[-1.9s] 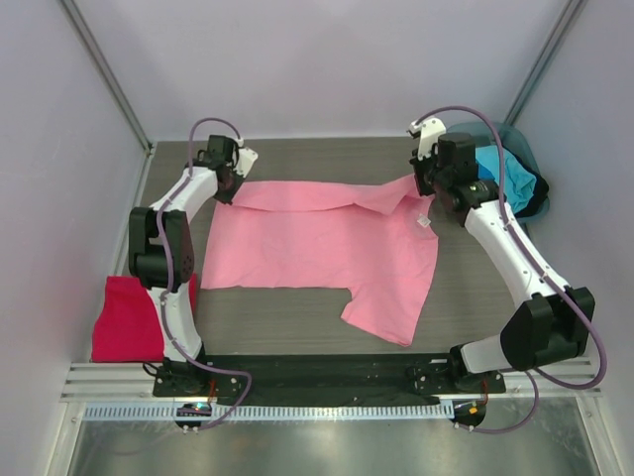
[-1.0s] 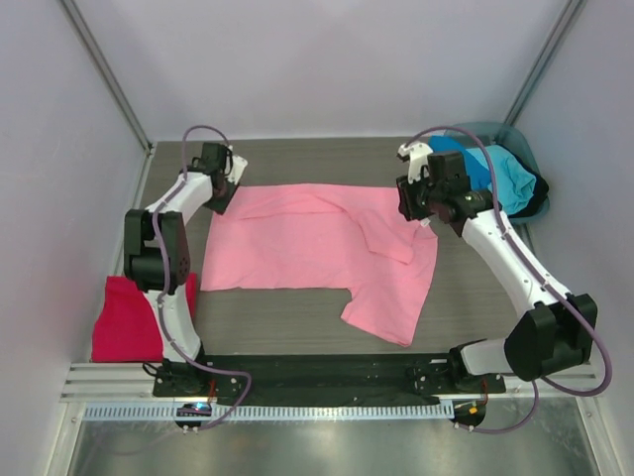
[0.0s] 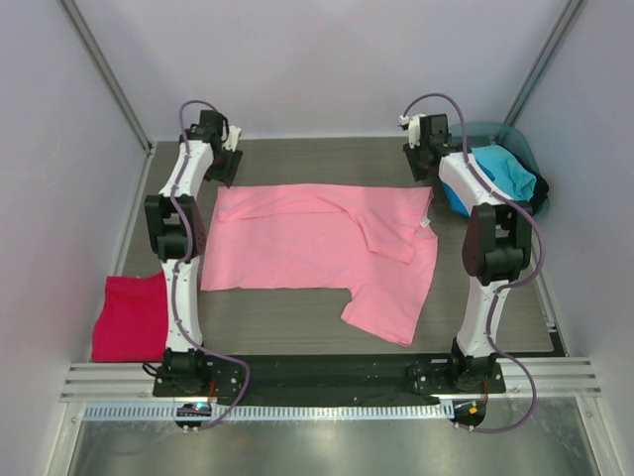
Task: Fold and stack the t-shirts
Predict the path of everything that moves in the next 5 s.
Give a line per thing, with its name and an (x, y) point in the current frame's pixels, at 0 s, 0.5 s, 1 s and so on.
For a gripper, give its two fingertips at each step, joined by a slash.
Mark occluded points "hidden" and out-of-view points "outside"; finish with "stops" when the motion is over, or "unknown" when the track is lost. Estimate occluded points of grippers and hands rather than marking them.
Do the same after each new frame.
pink t-shirt: (331, 248) (331, 248) (331, 248) (331, 248) (333, 246) (333, 246) (331, 244) (326, 205) (328, 184) (329, 209) (324, 257)
left gripper: (230, 187)/(207, 180) (231, 192)/(208, 184) (231, 193)/(208, 185) (231, 194)/(208, 186) (230, 195)/(209, 188) (228, 195)/(216, 189) (226, 191)/(223, 188) (206, 165)/(202, 164) (175, 166)/(171, 166) (173, 184)/(170, 184) (203, 199)/(199, 198)
right gripper: (415, 181)/(429, 178) (418, 189)/(430, 186) (420, 194)/(431, 190) (422, 192)/(431, 190) (424, 188)/(430, 187) (424, 187)/(429, 187) (424, 186)/(428, 186) (439, 161)/(443, 162) (472, 144)/(475, 147) (471, 155)/(475, 158) (432, 181)/(435, 184)

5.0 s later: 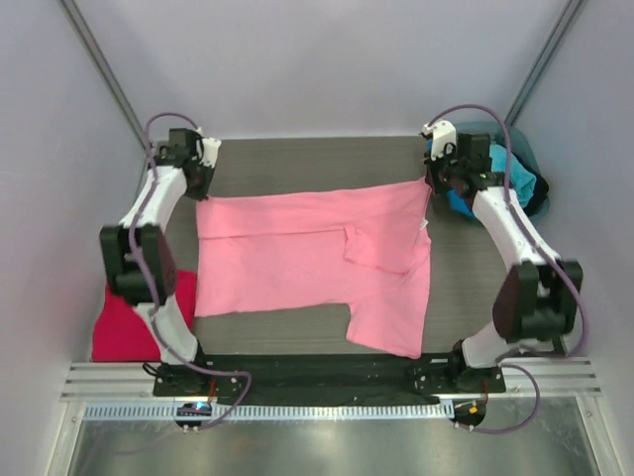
pink t-shirt: (324, 261) (319, 230) (322, 219) stops
left gripper: (205, 200)/(201, 199) (215, 177)/(209, 177) (213, 174)/(198, 172) (203, 191)/(182, 188) (208, 211)/(184, 206) (209, 213)/(185, 208) (209, 221)/(185, 215) (207, 249)/(188, 244) (212, 267)/(196, 265) (212, 272)/(200, 270) (209, 274)/(206, 273)
right gripper: (429, 182)/(432, 185) (408, 170)/(414, 171) (410, 168)/(423, 169) (412, 217)/(427, 231) (395, 283)/(412, 296) (396, 291)/(414, 304) (394, 290)/(412, 303) (397, 278)/(416, 288) (397, 272)/(416, 282) (395, 273)/(414, 285) (390, 283)/(408, 295)

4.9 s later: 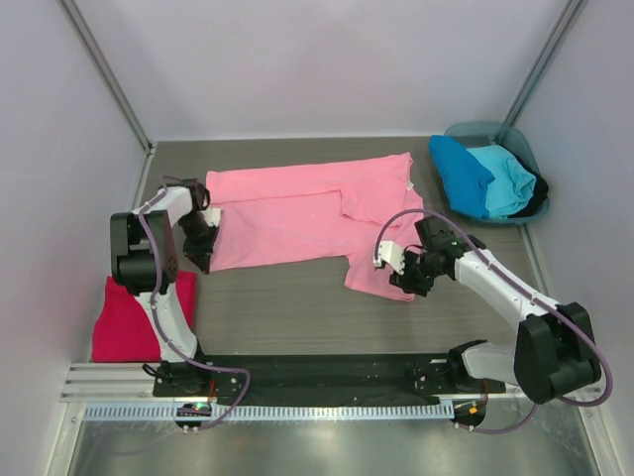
pink t-shirt: (322, 219) (322, 219) (322, 219) (319, 215) (317, 207) (314, 201) (313, 196) stops
left gripper: (209, 274)/(206, 273) (209, 274)/(206, 273) (209, 274)/(206, 273) (208, 264)/(205, 263) (205, 239)/(202, 237) (207, 220)/(204, 219) (206, 209)/(203, 208) (206, 204)/(203, 203) (204, 201)/(191, 198) (216, 214)/(207, 211) (219, 222)/(212, 219)
right gripper: (390, 282)/(408, 294) (390, 292)/(407, 303) (397, 292)/(406, 300) (398, 262)/(402, 266) (390, 227)/(393, 229) (385, 187)/(387, 189) (377, 162)/(380, 164) (372, 149)/(375, 152) (368, 134)/(381, 149) (366, 160)/(382, 181) (359, 171)/(373, 196)

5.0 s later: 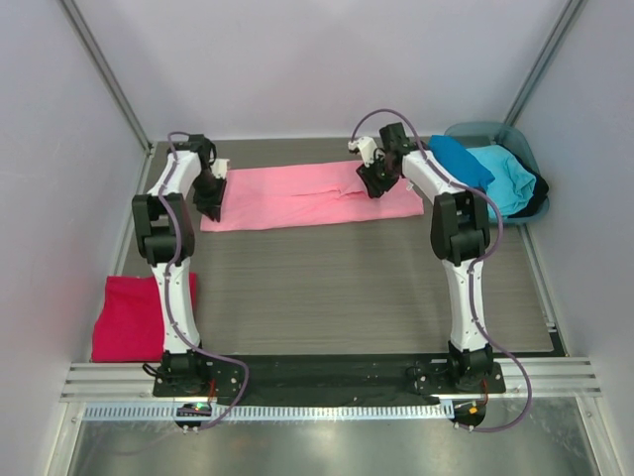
pink t-shirt: (313, 194) (313, 194) (313, 194) (313, 194) (313, 195) (315, 198) (323, 212) (327, 229) (333, 244) stops
left gripper: (219, 222)/(212, 219) (218, 221)/(211, 218) (214, 216)/(203, 208) (218, 228)/(206, 215) (216, 235)/(208, 225) (218, 239)/(215, 237) (248, 272)/(245, 270) (283, 313)/(281, 310) (312, 334)/(310, 331) (345, 336)/(344, 333) (335, 301)/(330, 294)
right gripper: (359, 172)/(372, 197) (362, 178)/(370, 192) (346, 164)/(359, 185) (347, 157)/(362, 182) (353, 159)/(370, 186) (366, 158)/(383, 186) (385, 152)/(396, 181) (377, 152)/(387, 180) (368, 151)/(378, 178) (350, 144)/(361, 171) (357, 134)/(367, 156)

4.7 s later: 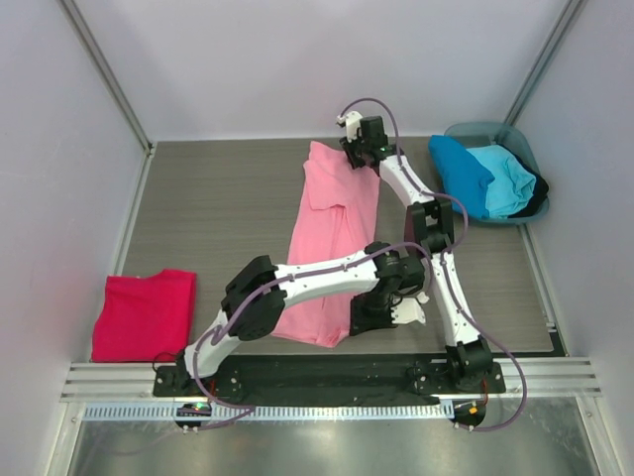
pink t-shirt: (332, 246) (332, 245) (332, 245) (332, 245) (332, 245) (332, 245) (332, 245) (334, 228) (336, 213) (338, 205) (338, 202)
left gripper: (351, 335)/(351, 332) (322, 270)/(312, 260) (292, 258)/(273, 252) (281, 290)/(262, 293) (282, 310)/(266, 317) (282, 317)/(269, 323) (281, 323)/(274, 326) (281, 290)/(278, 291) (291, 244)/(288, 245) (297, 214)/(295, 215) (298, 206)/(293, 207)
right gripper: (343, 142)/(354, 169) (370, 127)/(379, 145) (371, 210)/(384, 219) (358, 305)/(373, 310) (355, 333)/(368, 338) (356, 337)/(367, 341) (356, 336)/(363, 338) (367, 302)/(371, 303) (372, 254)/(375, 256) (372, 219)/(375, 221) (369, 208)/(375, 211)

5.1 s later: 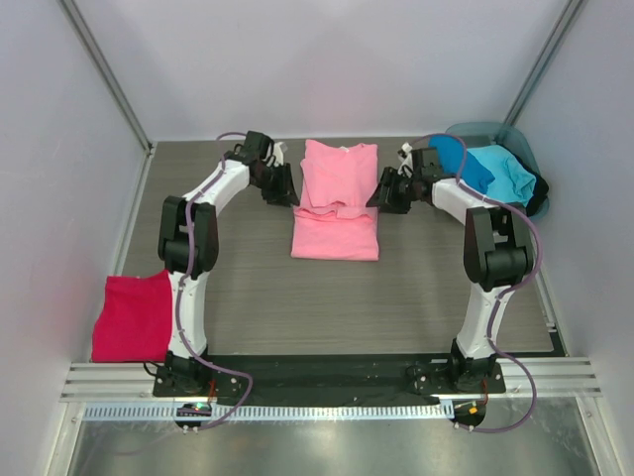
pink t-shirt: (338, 202) (338, 202) (338, 202) (338, 202) (338, 202) (339, 206) (339, 221) (339, 216) (339, 210) (341, 205) (341, 205)
left gripper: (299, 204)/(289, 206) (297, 233)/(285, 238) (297, 250)/(284, 257) (299, 250)/(289, 258) (299, 254)/(296, 256) (295, 238)/(293, 239) (293, 250)/(291, 251) (298, 215)/(296, 216) (304, 181)/(301, 182) (314, 165)/(296, 167) (306, 186)/(290, 194)
right gripper: (367, 205)/(380, 211) (372, 236)/(385, 244) (375, 256)/(386, 265) (371, 256)/(381, 265) (371, 257)/(375, 260) (373, 256)/(376, 258) (378, 257)/(380, 259) (378, 223)/(381, 225) (378, 190)/(382, 192) (377, 167)/(388, 173) (373, 196)/(384, 203)

